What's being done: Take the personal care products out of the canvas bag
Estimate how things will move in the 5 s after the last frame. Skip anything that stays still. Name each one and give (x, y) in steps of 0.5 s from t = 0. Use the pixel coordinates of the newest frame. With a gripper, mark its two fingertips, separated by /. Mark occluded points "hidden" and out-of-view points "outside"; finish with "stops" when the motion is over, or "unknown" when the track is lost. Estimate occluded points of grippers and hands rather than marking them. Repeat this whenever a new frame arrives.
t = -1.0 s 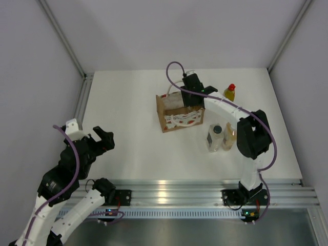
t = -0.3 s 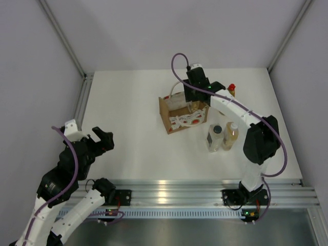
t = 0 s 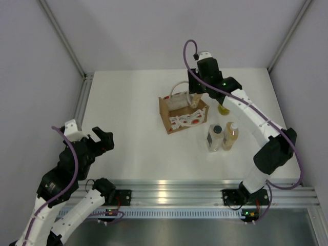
amber bottle with white cap: (197, 97) (234, 88) (260, 103) (254, 117) (247, 117) stops
robot's right gripper: (190, 87)/(199, 85) (231, 74)/(240, 75) (271, 87)/(281, 91) (252, 107)/(261, 109) (243, 108)/(252, 110) (241, 105)/(257, 109) (235, 97)/(256, 98) (241, 116)/(264, 116) (244, 130)/(268, 128) (250, 132)/(275, 131) (252, 132)/(276, 131)

